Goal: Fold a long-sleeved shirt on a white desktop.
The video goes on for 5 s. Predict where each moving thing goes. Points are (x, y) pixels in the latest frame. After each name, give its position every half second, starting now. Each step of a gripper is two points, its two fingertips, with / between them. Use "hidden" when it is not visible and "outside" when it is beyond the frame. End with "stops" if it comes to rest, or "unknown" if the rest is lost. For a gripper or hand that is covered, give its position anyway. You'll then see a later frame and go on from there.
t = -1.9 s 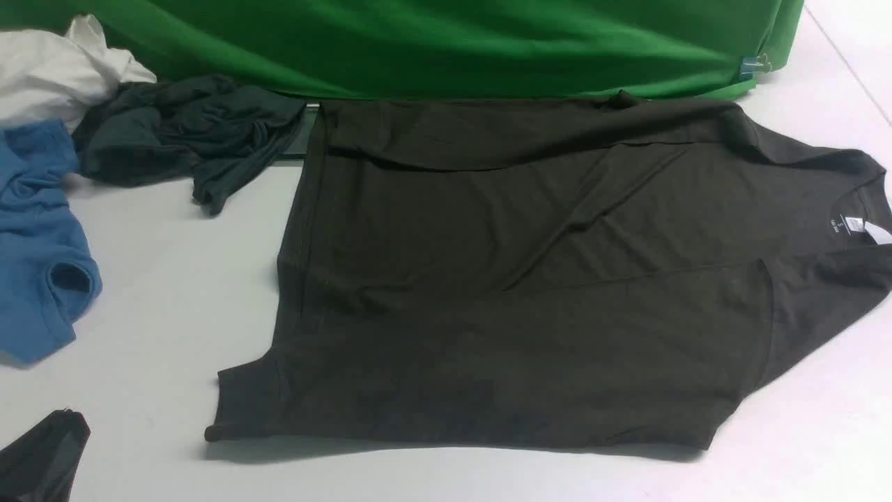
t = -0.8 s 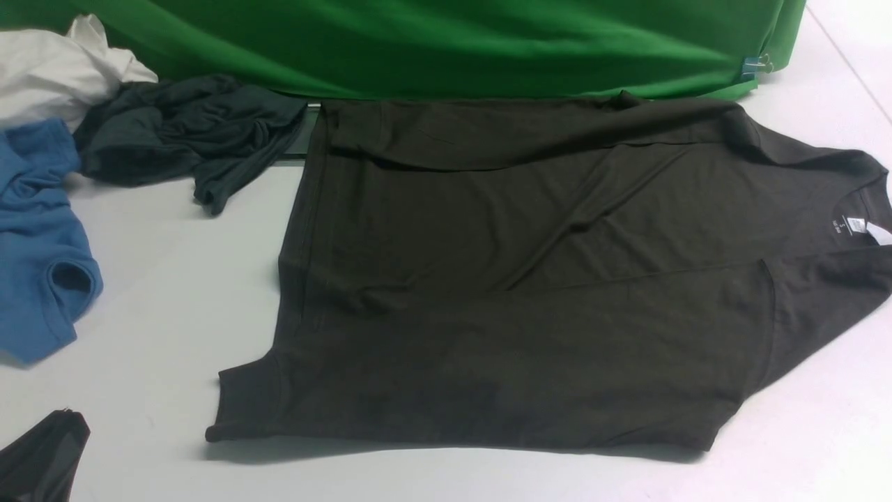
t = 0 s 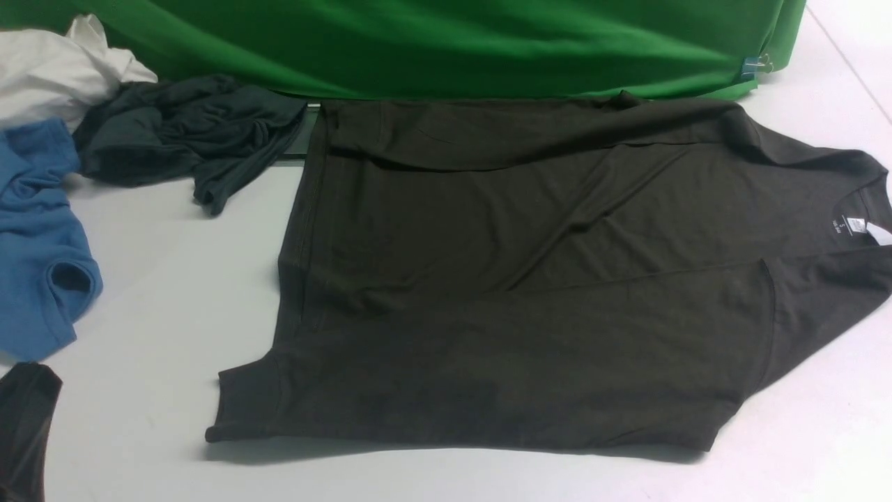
robot's left gripper: (35, 380)/(38, 381) outside (19, 7)/(23, 7) (188, 298)/(191, 298) (204, 360)/(250, 357) (219, 389)/(264, 388) (243, 363)/(249, 363) (255, 170)/(261, 171) (284, 194)/(292, 195) (279, 115)/(338, 101) (341, 154)/(379, 125)
robot's right gripper: outside outside outside outside (678, 260)/(705, 248) (662, 272)/(689, 259) (658, 263)/(685, 250) (657, 260)/(684, 247) (657, 260)/(684, 247) (635, 165)/(692, 142) (617, 140)/(675, 126)

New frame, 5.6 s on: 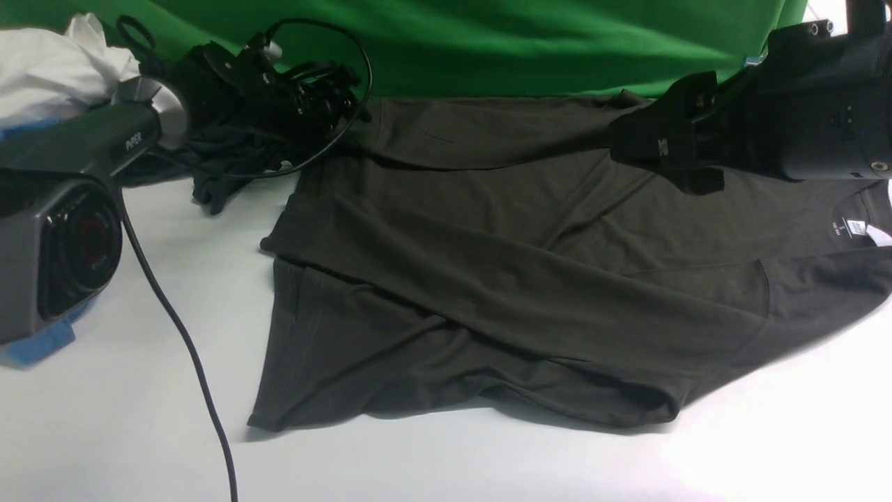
robot's left gripper: (339, 147)/(369, 116) (342, 139)/(363, 118) (350, 123)/(353, 121) (330, 81)/(334, 80) (298, 150)/(302, 149) (288, 212)/(296, 211) (244, 241)/(296, 242) (208, 402)/(274, 392) (277, 423)/(317, 411) (270, 399)/(274, 399) (264, 393)/(268, 392)
robot's right gripper: (617, 139)/(675, 127) (617, 139)/(675, 127) (617, 145)/(675, 134) (621, 164)/(679, 151) (625, 179)/(682, 162) (628, 195)/(685, 176) (655, 203)/(712, 176) (659, 225)/(714, 196) (673, 323)/(716, 280) (704, 439)/(717, 383) (664, 417)/(667, 403)

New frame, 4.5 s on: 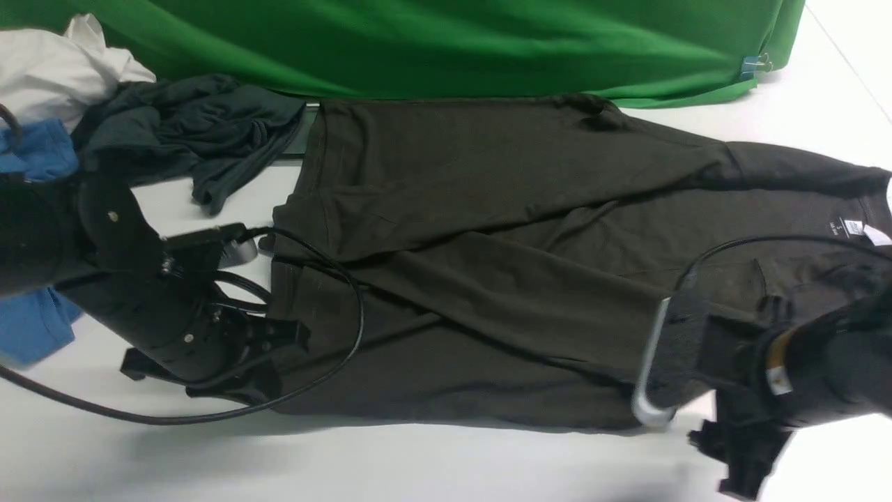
black long-sleeved shirt: (552, 264) (552, 264) (557, 272) (557, 289) (554, 247) (552, 236) (552, 244) (552, 244) (553, 244) (542, 244) (524, 244)
robot's left gripper: (270, 399)/(274, 399) (264, 393)/(268, 392) (239, 385)/(243, 384) (209, 343)/(214, 343) (252, 125)/(256, 125) (282, 169)/(318, 169) (158, 147)/(238, 143) (235, 299)/(293, 257) (253, 276)/(285, 250) (235, 275)/(247, 267) (187, 162)/(198, 151)
robot's right gripper: (704, 439)/(717, 383) (664, 417)/(667, 403) (735, 399)/(737, 392) (754, 387)/(757, 380) (666, 161)/(669, 156) (594, 187)/(617, 160) (697, 26)/(763, 1) (733, 166)/(801, 151) (734, 192)/(801, 176) (755, 175)/(761, 173) (831, 80)/(833, 79)

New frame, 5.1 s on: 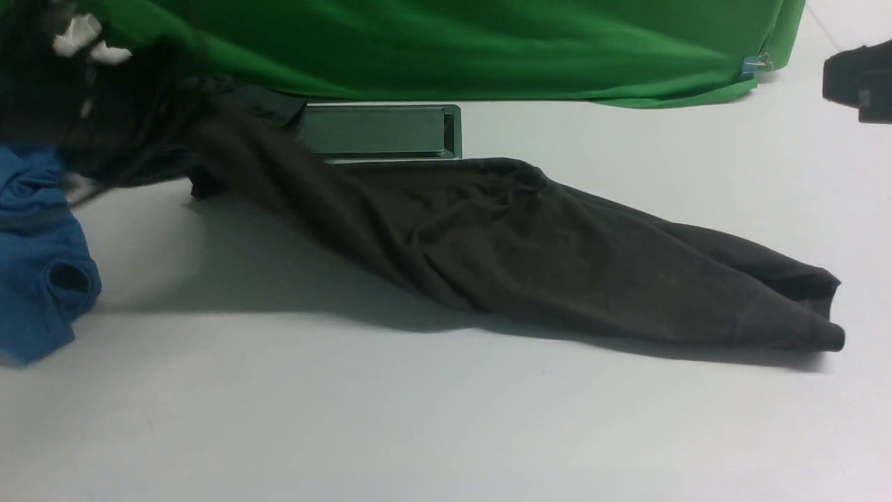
black long-sleeved shirt: (521, 244) (610, 226) (706, 296) (728, 311) (716, 302) (688, 286) (555, 272) (493, 265) (493, 265) (495, 263) (507, 252)
robot's left gripper: (203, 120)/(215, 109) (765, 118)/(783, 114) (843, 302)/outside (545, 200)/(617, 216) (591, 297)/(646, 295) (524, 255)/(532, 254) (373, 273)/(382, 272) (271, 262)/(336, 255) (130, 189)/(209, 171) stops
robot's right gripper: (835, 76)/(837, 76) (844, 82)/(850, 81) (847, 123)/(858, 121) outside outside (785, 104)/(825, 94) (666, 175)/(701, 163) (478, 207)/(502, 183) (413, 241)/(433, 214) (429, 221)/(432, 217) (612, 115)/(615, 113)

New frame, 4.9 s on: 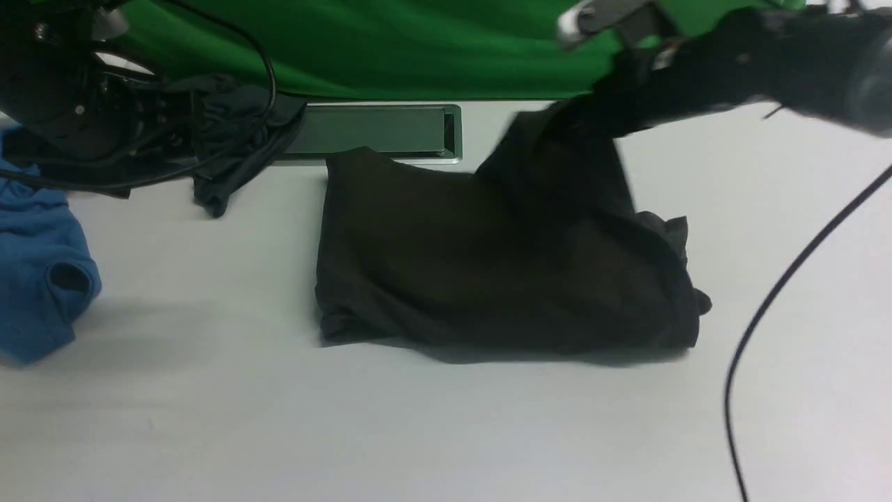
robot's left gripper: (132, 186)/(207, 171) (134, 185)/(205, 172) (209, 180)/(260, 166) (411, 207)/(413, 208) (274, 381)/(276, 381) (145, 405)/(147, 406) (59, 309)/(62, 310) (54, 428)/(58, 428) (56, 433)/(61, 434) (70, 433)/(75, 434) (70, 433)/(75, 434)
robot's right gripper: (588, 114)/(590, 113) (669, 127)/(708, 115) (683, 87)/(687, 86) (834, 34)/(837, 33) outside outside outside outside outside (891, 295)/outside outside

